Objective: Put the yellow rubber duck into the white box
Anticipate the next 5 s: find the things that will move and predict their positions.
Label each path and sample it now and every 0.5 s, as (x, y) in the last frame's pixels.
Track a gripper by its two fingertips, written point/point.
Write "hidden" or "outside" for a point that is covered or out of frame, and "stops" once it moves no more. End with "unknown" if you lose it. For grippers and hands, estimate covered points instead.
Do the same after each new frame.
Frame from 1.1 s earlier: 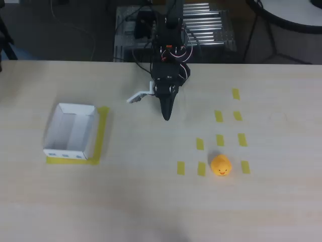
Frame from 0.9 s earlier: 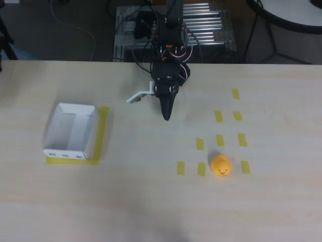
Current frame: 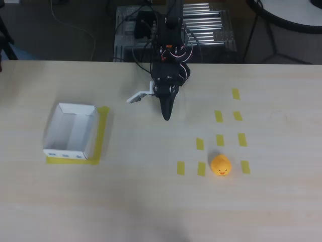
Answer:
yellow rubber duck: (221, 165) (221, 165) (221, 165) (221, 165) (221, 165) (221, 165) (221, 165) (221, 165) (213, 163) (134, 99) (49, 99)
gripper: (167, 121)/(167, 121) (167, 121)/(167, 121) (167, 121)/(167, 121) (167, 121)/(167, 121) (162, 118)/(162, 120) (186, 130)/(208, 147) (207, 149)/(235, 168) (211, 159)/(236, 176) (213, 163)/(218, 167) (134, 107)/(133, 107) (45, 101)/(41, 100)

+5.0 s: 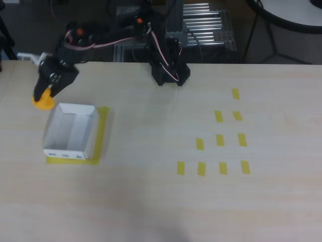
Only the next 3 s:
yellow rubber duck: (44, 99) (61, 113) (67, 121) (67, 124) stops
gripper: (43, 102)/(39, 102) (61, 118)/(58, 120) (68, 121)/(60, 125) (70, 123)/(57, 132) (100, 71)/(99, 71) (166, 117)/(166, 117) (167, 120)/(167, 121)

